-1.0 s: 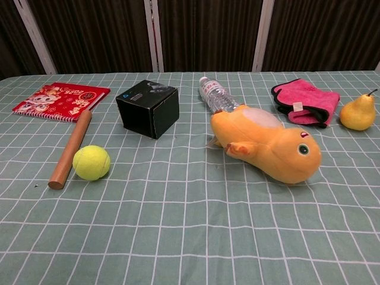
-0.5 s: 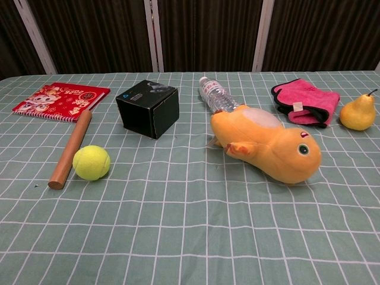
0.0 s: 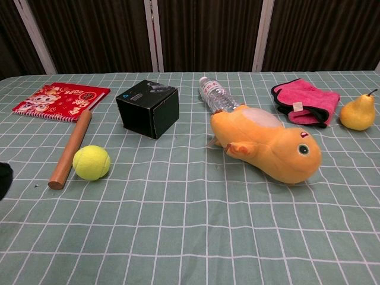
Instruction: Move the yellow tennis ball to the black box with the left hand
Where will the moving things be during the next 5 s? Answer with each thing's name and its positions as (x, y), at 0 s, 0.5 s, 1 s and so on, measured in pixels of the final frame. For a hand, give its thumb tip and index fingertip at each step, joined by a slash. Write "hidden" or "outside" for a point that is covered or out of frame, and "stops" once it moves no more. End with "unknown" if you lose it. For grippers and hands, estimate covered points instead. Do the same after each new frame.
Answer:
yellow tennis ball: (91, 163) (91, 163) (91, 163) (94, 161) (103, 156) (114, 149) (121, 137) (128, 129) (133, 126) (139, 119) (143, 112)
silver and black robot hand: outside (80, 224)/(83, 221) (73, 224)/(79, 216) (76, 212)/(82, 202) (88, 196)/(94, 186) (99, 185)/(105, 175) (107, 178)/(112, 164) (111, 168)/(115, 152) (111, 158)/(116, 142) (116, 154)/(127, 131) (118, 148)/(141, 111)

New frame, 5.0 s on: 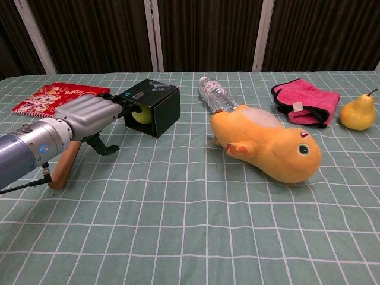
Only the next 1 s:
silver and black robot hand: (118, 148)/(141, 111) (82, 176)/(122, 117) outside

